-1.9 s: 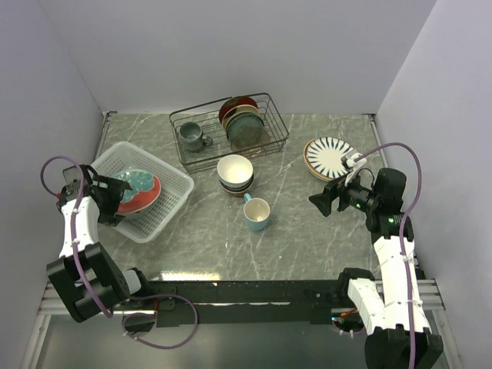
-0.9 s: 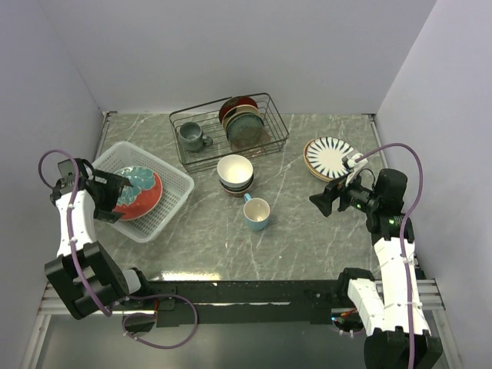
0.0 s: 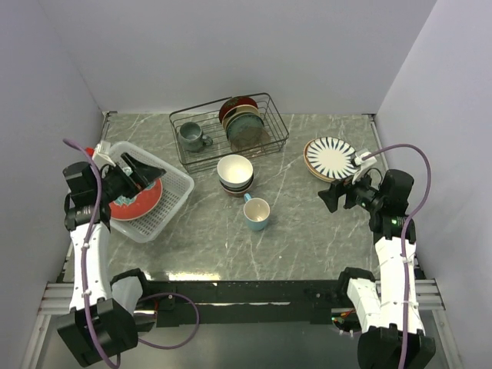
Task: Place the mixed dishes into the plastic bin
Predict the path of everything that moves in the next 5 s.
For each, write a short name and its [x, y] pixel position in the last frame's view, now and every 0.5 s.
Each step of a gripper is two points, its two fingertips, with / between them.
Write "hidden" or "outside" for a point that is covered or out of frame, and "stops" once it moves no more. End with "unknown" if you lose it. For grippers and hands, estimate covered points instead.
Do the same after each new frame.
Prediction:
robot's left gripper: [151, 180]/[164, 170] [156, 182]/[176, 179] [152, 181]/[173, 179] stops
robot's right gripper: [319, 192]/[341, 180] [323, 192]/[344, 182] [323, 174]/[346, 162] [321, 167]/[342, 154] [322, 163]/[341, 152] [318, 162]/[336, 151] [310, 168]/[324, 158] [312, 165]/[324, 157] [311, 168]/[324, 160] [313, 168]/[324, 161] [317, 171]/[326, 165]

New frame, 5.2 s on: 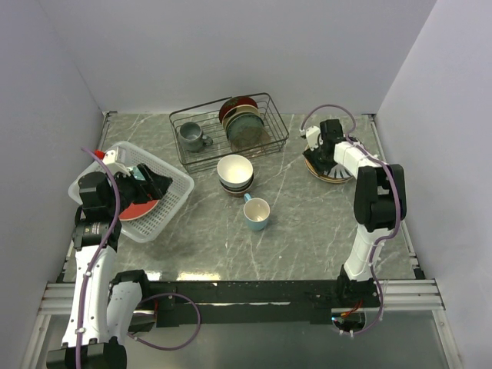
white plate with blue stripes: [337, 157] [340, 156] [341, 156] [342, 158] [338, 162] [333, 155] [323, 159] [315, 165] [307, 169] [306, 171] [293, 173]
robot's left gripper: [149, 182]/[171, 179] [149, 182]/[171, 179] [149, 182]/[171, 179] [149, 182]/[171, 179] [150, 182]/[172, 179] [170, 187]/[184, 182] [209, 188]/[217, 179] [254, 189]/[265, 174] [272, 186]/[283, 173] [278, 181]/[281, 176] [274, 180]/[275, 179]
robot's right gripper: [318, 174]/[328, 166] [320, 174]/[328, 166] [324, 171]/[325, 169] [330, 169]/[331, 167] [328, 171]/[329, 169] [326, 167]/[327, 165] [320, 179]/[320, 177] [312, 189]/[313, 187] [312, 192]/[312, 190] [309, 194]/[309, 192] [303, 201]/[303, 199]

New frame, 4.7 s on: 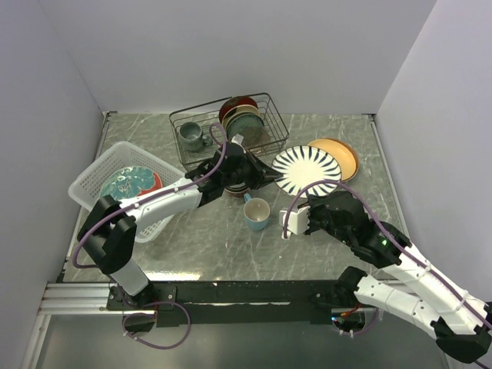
white plate with blue stripes: [307, 171] [280, 174] [254, 176] [228, 172] [203, 171] [185, 170] [171, 169] [153, 160] [132, 165] [134, 182] [135, 188]
robot's left gripper: [281, 176]/[281, 176] [261, 180]/[262, 179] [228, 180]/[229, 180] [198, 177]/[199, 177] [172, 174]/[173, 173] [162, 180]/[162, 179] [149, 181]/[150, 180] [134, 175]/[134, 174] [116, 184]/[116, 183] [120, 199]/[120, 198] [122, 204]/[122, 203]
robot's right gripper: [308, 197]/[308, 195] [302, 204]/[303, 188] [301, 196]/[312, 169] [294, 174]/[313, 149] [303, 171]/[324, 155] [317, 179]/[334, 171] stops

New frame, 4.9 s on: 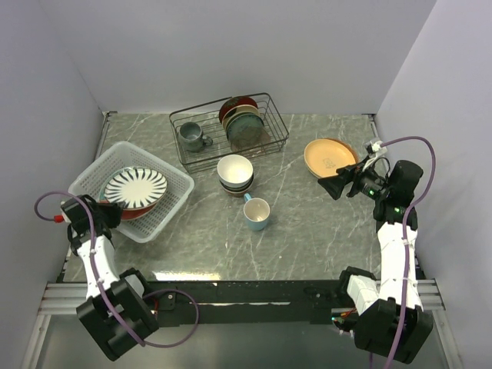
red and teal floral plate: [131, 193] [131, 193] [131, 193] [130, 195] [124, 199] stops
white plate with blue stripes: [135, 188] [134, 187] [132, 187] [130, 188] [124, 194] [123, 198] stops
white perforated plastic bin: [131, 192] [131, 192] [131, 192] [130, 193] [124, 197] stops
robot's left gripper: [122, 204]/[122, 203] [119, 205]/[120, 190] [117, 203]/[118, 180] [115, 204]/[119, 180] [110, 216]/[116, 191] [108, 223]/[118, 198] [105, 225]/[116, 200] [103, 224]/[115, 198] [111, 206]/[124, 181] [132, 190]/[147, 174] [148, 176]/[167, 170]
robot's right gripper: [319, 179]/[337, 169] [320, 178]/[338, 169] [321, 178]/[339, 170] [321, 178]/[339, 170] [322, 178]/[339, 170] [322, 178]/[340, 170] [322, 178]/[340, 170] [322, 178]/[340, 169] [322, 178]/[340, 169] [327, 177]/[346, 168] [330, 181]/[351, 172]

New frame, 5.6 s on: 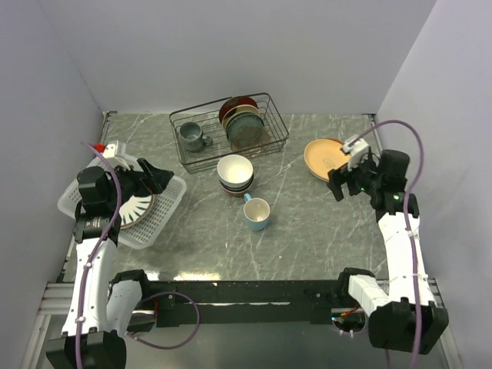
orange plate: [331, 160] [331, 160] [331, 160] [332, 160] [337, 149] [338, 148] [320, 168] [312, 180] [311, 185] [309, 189] [286, 184]
robot's left gripper: [151, 173]/[172, 172] [152, 175]/[173, 175] [151, 175]/[172, 175] [149, 175]/[171, 174] [152, 177]/[173, 174] [167, 179]/[183, 178] [212, 192]/[225, 190] [261, 194]/[283, 187] [271, 194]/[286, 190] [280, 190]/[282, 190] [259, 187]/[261, 186]
robot's right gripper: [328, 183]/[350, 168] [310, 188]/[325, 174] [309, 176]/[317, 170] [312, 172]/[313, 171] [316, 166]/[316, 166] [323, 174]/[323, 174] [317, 201]/[317, 201] [314, 214]/[314, 214] [314, 217]/[314, 217] [309, 221]/[309, 221] [303, 236]/[302, 209]

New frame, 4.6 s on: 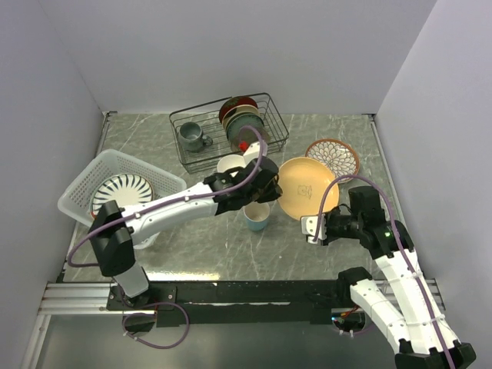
orange plate: [308, 189] [282, 183] [251, 177] [213, 168] [173, 160] [145, 164] [132, 172] [123, 179] [124, 185] [125, 191] [124, 192]
robot's left gripper: [279, 191]/[281, 190] [255, 185]/[257, 184] [227, 180]/[228, 180] [188, 174]/[189, 174] [149, 176]/[150, 175] [124, 179]/[125, 177] [117, 195]/[118, 193] [111, 202]/[112, 200] [115, 211]/[115, 209] stops
robot's right gripper: [308, 223]/[308, 221] [302, 234]/[302, 206] [305, 209]/[319, 179] [307, 196]/[322, 178] [309, 196]/[326, 177] [311, 194]/[329, 176] stops

